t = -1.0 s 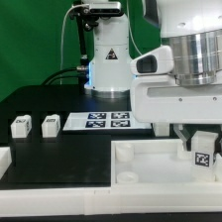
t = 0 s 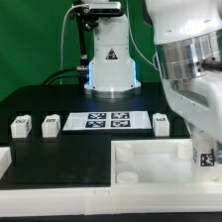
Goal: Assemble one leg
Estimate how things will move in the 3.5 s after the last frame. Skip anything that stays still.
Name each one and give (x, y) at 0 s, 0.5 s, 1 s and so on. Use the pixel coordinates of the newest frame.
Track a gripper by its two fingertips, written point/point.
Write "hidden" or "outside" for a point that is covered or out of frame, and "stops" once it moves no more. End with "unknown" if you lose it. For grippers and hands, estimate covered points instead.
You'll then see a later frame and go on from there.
gripper: (201, 146)/(219, 159) (191, 146)/outside (186, 151)/outside (195, 150)/(217, 151) (198, 148)/(212, 154) (207, 148)/(211, 156) (210, 146)/(209, 159) (214, 136)/(215, 155)

